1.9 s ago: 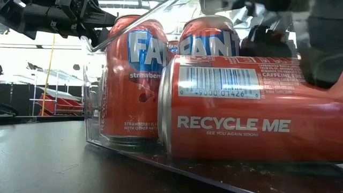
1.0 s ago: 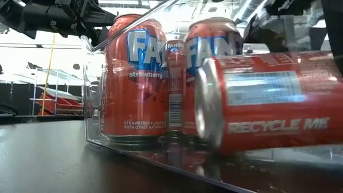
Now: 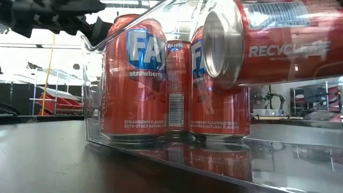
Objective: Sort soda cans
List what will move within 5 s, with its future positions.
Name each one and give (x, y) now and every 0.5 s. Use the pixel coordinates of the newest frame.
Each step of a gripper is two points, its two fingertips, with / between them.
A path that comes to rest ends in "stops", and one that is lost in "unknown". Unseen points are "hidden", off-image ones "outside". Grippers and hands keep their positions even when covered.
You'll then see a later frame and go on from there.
red strawberry Fanta can: (281, 41) (282, 38) (282, 33) (277, 19) (283, 17) (288, 15) (289, 16) (291, 24) (300, 48) (312, 77) (311, 78)
red strawberry Fanta can: (220, 82) (220, 82) (220, 82) (220, 82) (220, 82) (220, 82) (220, 82) (220, 82) (222, 81) (226, 80) (229, 81)
robot's left gripper: (120, 27)/(104, 9) (149, 9)/outside (188, 1)/outside outside outside (233, 10)/outside (238, 11)/outside (240, 20)/outside (244, 54)/(265, 14) (245, 52)/(267, 14) (246, 76)/(269, 62)
robot's right gripper: outside/(300, 40) outside/(300, 39) outside/(304, 23) outside/(298, 9) outside/(300, 7) outside outside outside outside outside outside

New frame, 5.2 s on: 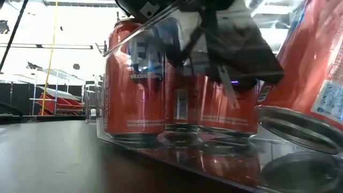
robot's left gripper: (239, 87)/(254, 82) (239, 89)/(248, 86) (240, 88)/(249, 84) (240, 88)/(249, 84) (240, 88)/(249, 85) (222, 44)/(228, 31) outside outside outside outside outside
robot's right gripper: outside outside outside outside outside/(281, 3) outside outside outside outside outside outside

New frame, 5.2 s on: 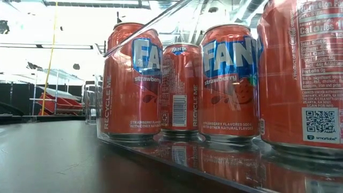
robot's right gripper: outside outside outside outside outside outside outside outside outside outside/(307, 7) (215, 14)/(213, 27)

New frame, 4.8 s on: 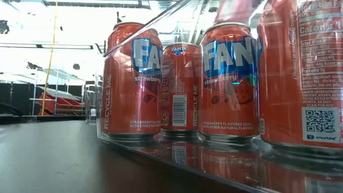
robot's left gripper: outside outside outside outside outside outside outside outside (118, 1)/outside (101, 45)/(103, 43) (71, 73)/(71, 73)
robot's right gripper: outside/(228, 11) (204, 49)/(203, 57) (200, 67)/(200, 72) (203, 80)/(205, 85) (215, 95)/(218, 95) (215, 97)/(220, 97) (216, 97)/(221, 97) (213, 84)/(217, 84) (211, 56)/(215, 58) (211, 15)/(215, 17) outside

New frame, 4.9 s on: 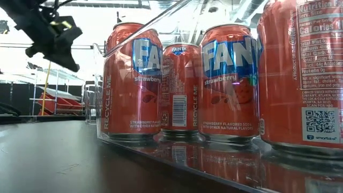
robot's left gripper: (79, 70)/(79, 70) (65, 81)/(65, 81) (59, 107)/(59, 107) (74, 107)/(74, 107) (84, 105)/(84, 105) (87, 105)/(87, 105) (90, 103)/(90, 103) (101, 110)/(101, 110) (111, 112)/(111, 112) (122, 112)/(122, 112) (125, 110)/(125, 110)
robot's right gripper: outside (212, 7)/(212, 7) (229, 43)/(229, 43) (243, 51)/(243, 51) (261, 68)/(261, 68) (267, 80)/(267, 80) (268, 79)/(268, 79) (268, 79)/(268, 79) (268, 79)/(268, 79) (269, 82)/(269, 82) (255, 94)/(255, 94)

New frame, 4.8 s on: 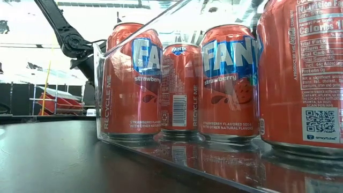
robot's left gripper: (125, 110)/(125, 110) (125, 109)/(125, 109) (126, 108)/(126, 108) (127, 106)/(127, 106) (126, 106)/(126, 106) (125, 107)/(125, 107) (125, 107)/(125, 107) (124, 108)/(124, 108) (125, 106)/(125, 106) (126, 105)/(126, 105) (123, 103)/(123, 103)
robot's right gripper: (265, 90)/(265, 90) (243, 97)/(243, 97) (232, 96)/(232, 96) (225, 95)/(225, 95) (219, 94)/(219, 94) (214, 94)/(214, 94) (212, 94)/(212, 94) (210, 95)/(210, 95) (208, 95)/(208, 95) (207, 95)/(207, 95) (213, 98)/(213, 98)

